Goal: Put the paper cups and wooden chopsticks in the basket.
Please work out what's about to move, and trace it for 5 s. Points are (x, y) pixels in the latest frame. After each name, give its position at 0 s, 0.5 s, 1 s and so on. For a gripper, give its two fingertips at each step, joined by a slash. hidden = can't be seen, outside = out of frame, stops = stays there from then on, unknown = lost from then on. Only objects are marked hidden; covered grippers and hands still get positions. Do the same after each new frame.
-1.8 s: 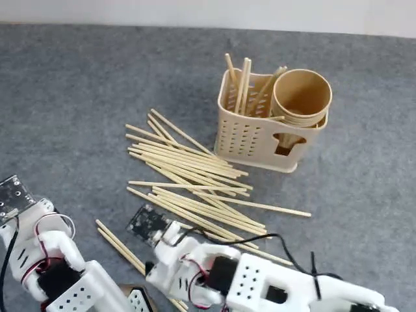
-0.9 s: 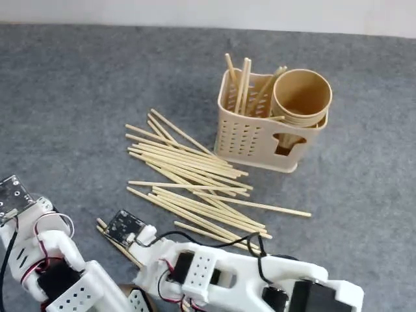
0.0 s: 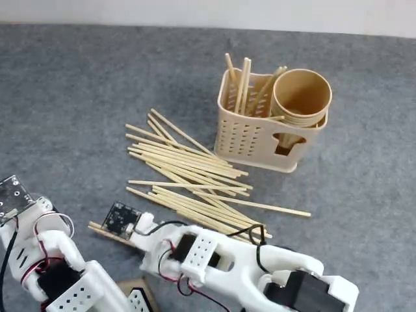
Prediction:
wooden chopstick: (146, 246) (161, 234) (174, 213) (190, 185) (204, 151) (223, 120) (264, 69) (268, 55) (257, 63) (233, 102) (233, 102)
wooden chopstick: (146, 250) (161, 237) (175, 217) (195, 216) (192, 224) (178, 223) stops
left gripper: (44, 227)/(48, 224) (44, 227)/(48, 224) (49, 220)/(54, 217) (60, 211)/(66, 209) (69, 207)/(74, 205) stops
right gripper: (155, 255)/(157, 250) (166, 241)/(169, 236) (175, 218)/(180, 214) (187, 186)/(194, 183) (198, 149)/(207, 148) (216, 114)/(226, 114) (257, 59)/(268, 61) (263, 45)/(273, 47) (260, 43)/(271, 45) (258, 59)/(276, 58) (215, 121)/(232, 116)

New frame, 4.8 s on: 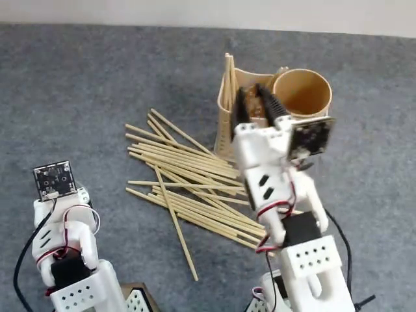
wooden chopstick: (176, 223) (176, 223) (176, 223) (172, 219) (167, 215) (166, 207) (183, 180) (214, 151) (248, 123) (261, 92) (245, 75)
right gripper: (240, 88)/(258, 85) (177, 170)/(192, 162) (168, 209)/(183, 200) (168, 213)/(178, 206) (167, 217)/(174, 212) (169, 215)/(174, 211) (181, 187)/(188, 183) (210, 157)/(218, 155) (239, 126)/(249, 127) (249, 93)/(260, 94) (238, 73)/(251, 70)

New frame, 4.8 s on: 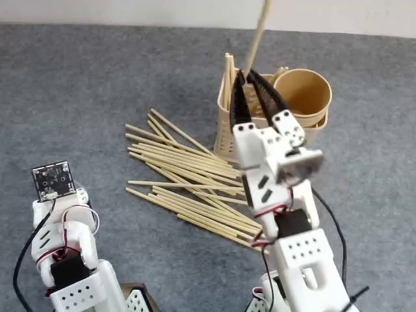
wooden chopstick: (248, 70) (240, 83) (230, 107) stops
left gripper: (69, 207)/(74, 205) (69, 207)/(74, 205) (69, 207)/(74, 205) (69, 207)/(74, 205) (69, 207)/(74, 205) (88, 200)/(94, 200) (120, 188)/(126, 190) (144, 192)/(150, 201) (166, 197)/(173, 216) (179, 202)/(185, 220) (185, 205)/(190, 220)
right gripper: (240, 71)/(250, 71) (235, 75)/(252, 69) (250, 90)/(255, 90) (275, 114)/(279, 114) (300, 138)/(304, 138) (326, 157)/(330, 157) (308, 184)/(312, 184) (304, 190)/(309, 189) stops

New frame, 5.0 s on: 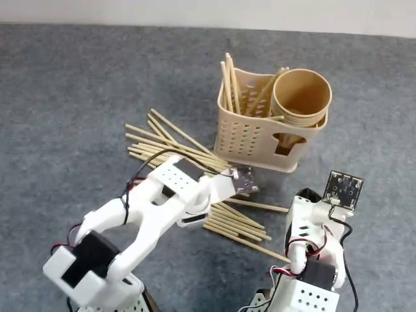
wooden chopstick: (204, 217) (202, 212) (188, 201) (184, 170) (185, 133) (211, 79) (230, 75) (247, 83) (238, 108) (235, 120) (234, 122)
wooden chopstick: (183, 212) (175, 214) (166, 209) (160, 187) (155, 173) (148, 186) (160, 206) (177, 229) stops
wooden chopstick: (234, 239) (233, 217) (229, 229) stops
left gripper: (185, 205)/(190, 220) (185, 210)/(187, 216) (175, 202)/(177, 207) (173, 172)/(176, 177) (178, 136)/(182, 140) (207, 77)/(213, 79) (227, 69)/(234, 70) (244, 73)/(253, 75) (236, 78)/(254, 88) (210, 116)/(227, 129) (188, 170)/(205, 182)

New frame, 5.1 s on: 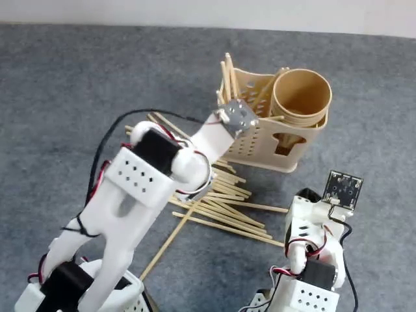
wooden chopstick: (177, 229) (177, 229) (172, 226) (158, 219) (152, 212) (158, 164) (190, 94) (230, 57) (256, 75) (246, 96) (240, 104)
left gripper: (185, 181)/(201, 192) (179, 203)/(195, 214) (178, 205)/(190, 214) (179, 203)/(182, 207) (176, 192)/(179, 196) (188, 135)/(192, 138) (204, 56)/(212, 58) (236, 18)/(246, 20) (268, 41)/(279, 48) (254, 73)/(269, 84) (228, 117)/(241, 129)

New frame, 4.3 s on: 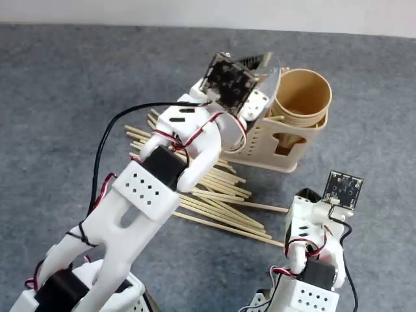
wooden chopstick: (248, 93) (243, 101) (237, 109) (231, 117) stops
wooden chopstick: (229, 229) (229, 229) (229, 229) (229, 229) (229, 229) (229, 229) (227, 226) (213, 229) (188, 225) (178, 203) (182, 153)
left gripper: (265, 55)/(280, 66) (238, 99)/(252, 111) (211, 143)/(224, 156) (185, 187)/(196, 201) (185, 210)/(191, 226) (189, 213)/(195, 230) (194, 216)/(197, 228) (187, 226)/(188, 233) (164, 228)/(166, 233) (157, 207)/(159, 212) (167, 164)/(171, 168)

